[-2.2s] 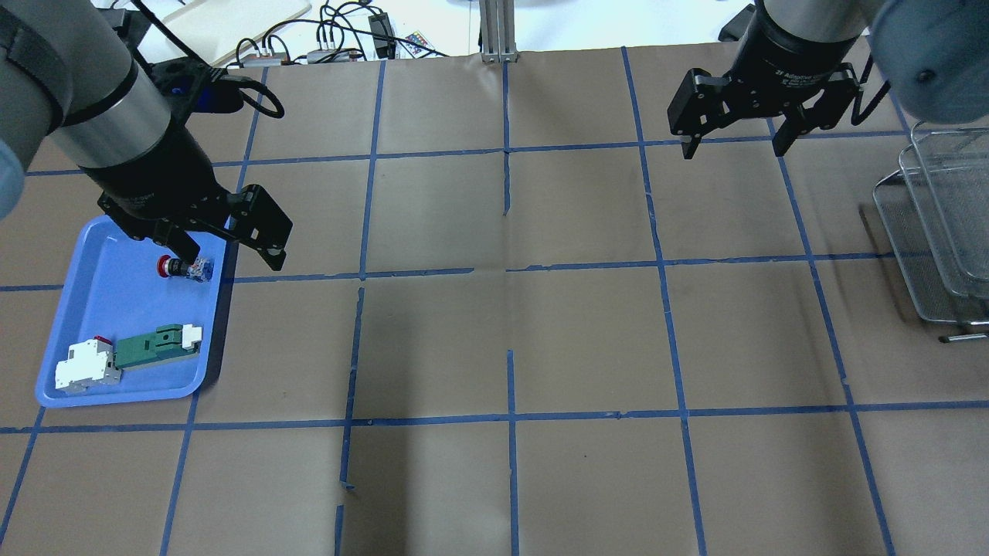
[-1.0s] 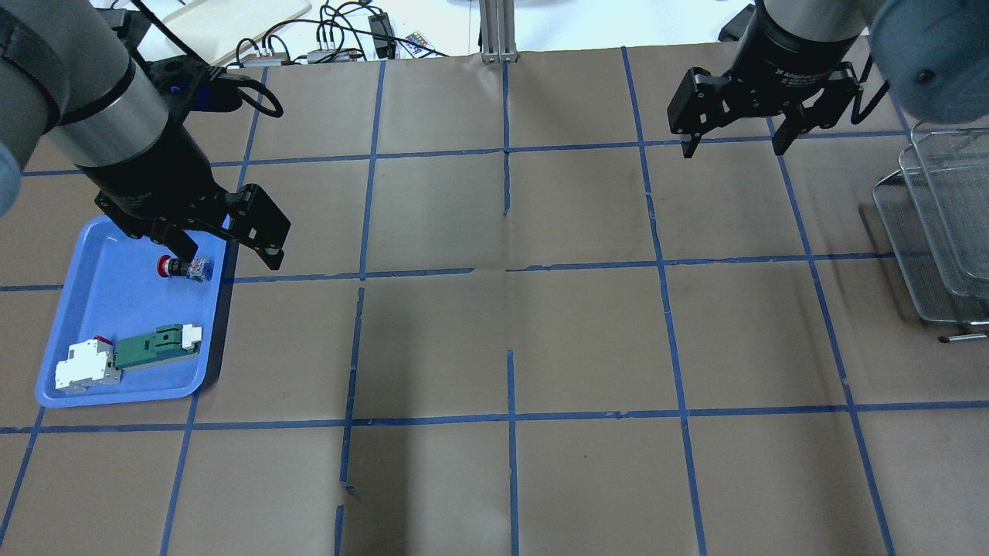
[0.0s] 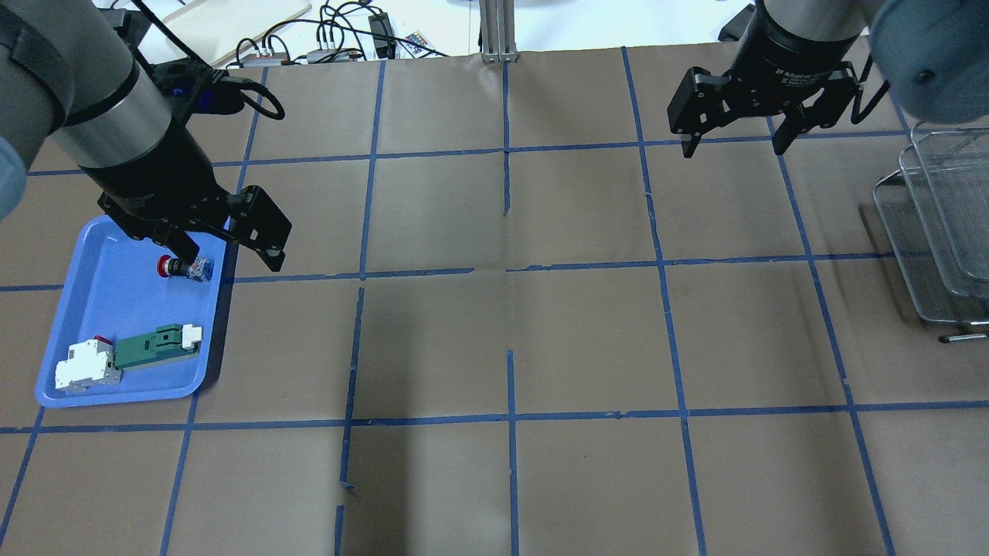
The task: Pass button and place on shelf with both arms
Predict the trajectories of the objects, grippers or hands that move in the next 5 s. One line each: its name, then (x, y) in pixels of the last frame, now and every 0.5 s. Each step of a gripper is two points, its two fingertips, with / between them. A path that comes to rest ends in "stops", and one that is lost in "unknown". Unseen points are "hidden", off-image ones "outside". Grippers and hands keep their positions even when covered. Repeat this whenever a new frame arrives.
robot's left gripper: (199, 259)/(277, 264) (186, 261)/(264, 264) (86, 247)/(163, 226) (12, 237)/(76, 191) (21, 240)/(54, 182) (76, 239)/(89, 182) (101, 265)/(112, 213) (121, 277)/(130, 229) (140, 282)/(151, 235) (155, 282)/(166, 235) (163, 285)/(173, 241)

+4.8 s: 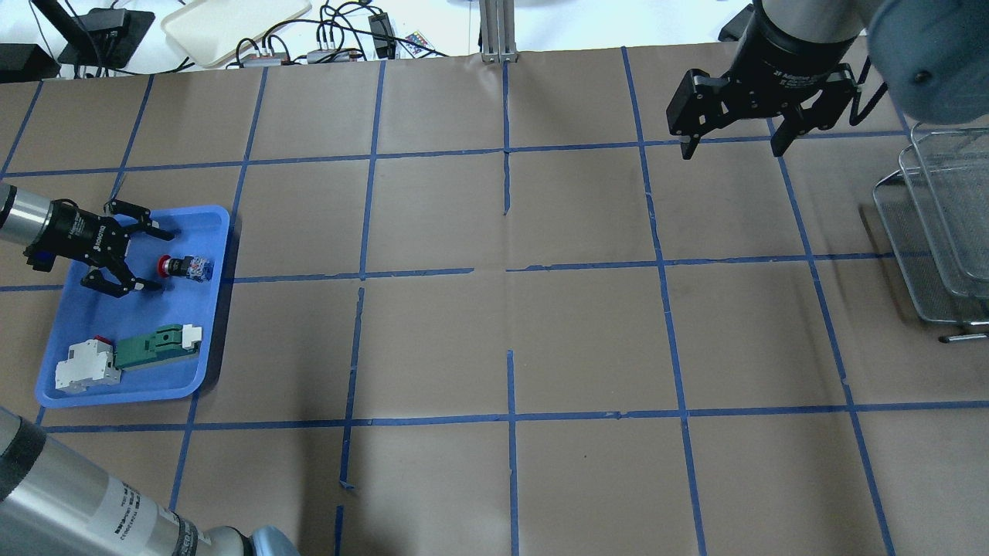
red-capped push button: (184, 267) (183, 263) (182, 259) (191, 241) (265, 195) (382, 167) (470, 155) (528, 160) (558, 161) (583, 161) (592, 160)
robot's left gripper: (160, 285)/(171, 239) (169, 283)/(178, 247) (174, 277)/(179, 257) (178, 254)/(185, 234) (249, 193)/(255, 171) (373, 169)/(376, 148) (476, 169)/(474, 147) (515, 177)/(512, 155) (550, 184)/(545, 161) (571, 182)/(564, 159) (574, 179)/(567, 155)
robot's right gripper: (690, 152)/(773, 149) (690, 152)/(773, 149) (690, 152)/(773, 149) (687, 152)/(770, 149) (673, 149)/(754, 147) (677, 156)/(754, 139) (693, 191)/(739, 136) (700, 211)/(706, 141) (659, 204)/(654, 137) (616, 189)/(608, 127) (613, 201)/(603, 141)

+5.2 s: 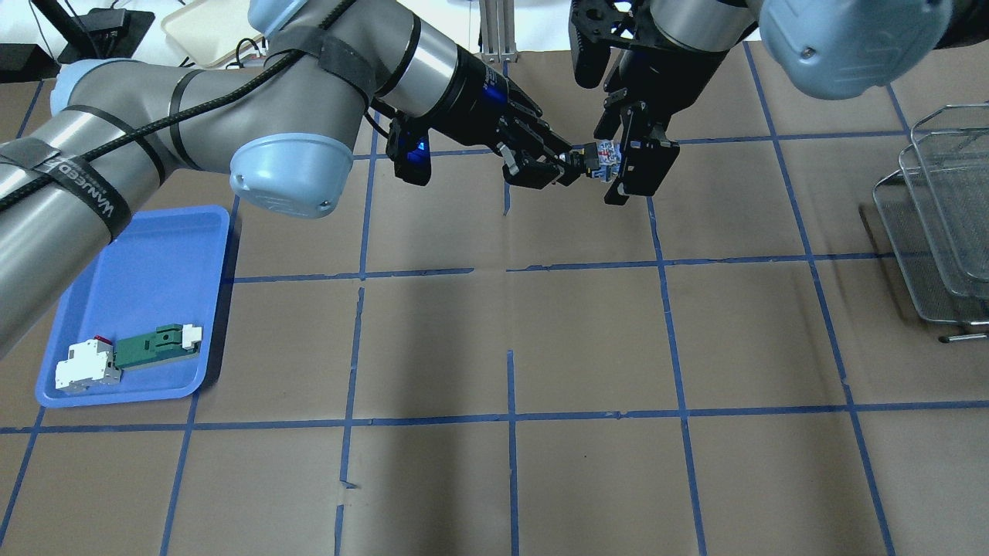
red-capped push button: (592, 159) (592, 159) (592, 157) (593, 153) (595, 150) (673, 125) (815, 110) (958, 150) (984, 176) (986, 193) (984, 196)
robot's left gripper: (574, 178)/(567, 155) (575, 177)/(567, 153) (576, 175)/(568, 152) (579, 169)/(571, 145) (577, 176)/(560, 127) (497, 150)/(482, 92) (358, 178)/(370, 116) (257, 195)/(301, 139) (218, 183)/(290, 149) (190, 224)/(268, 212) (171, 244)/(251, 246)
robot's right gripper: (611, 201)/(601, 141) (607, 190)/(600, 153) (608, 177)/(602, 149) (608, 174)/(602, 146) (615, 168)/(608, 140) (693, 141)/(689, 114) (844, 123)/(841, 97) outside outside outside outside

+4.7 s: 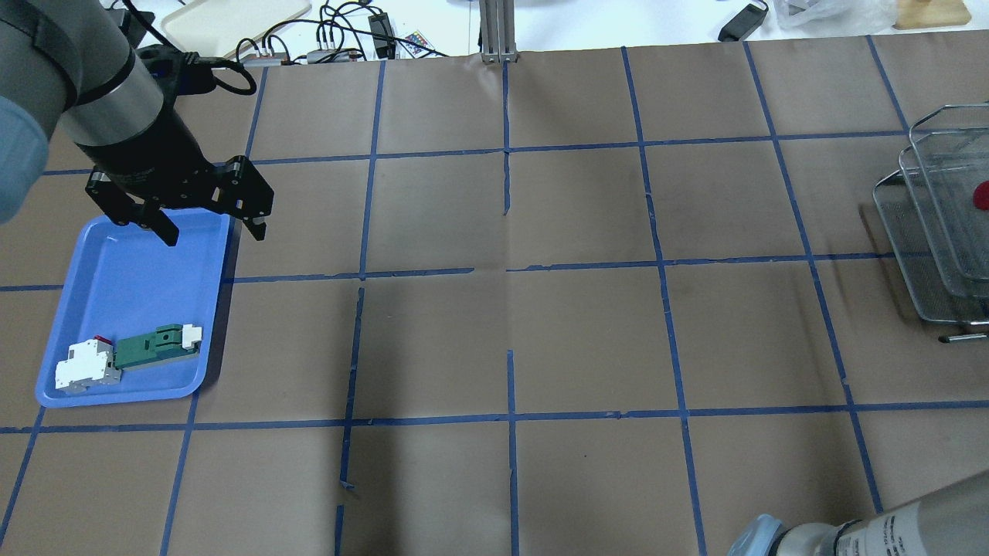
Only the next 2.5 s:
robot's right gripper: outside outside (828, 160)/(842, 104) (701, 146)/(752, 100) (700, 130)/(777, 108) (699, 131)/(784, 128)

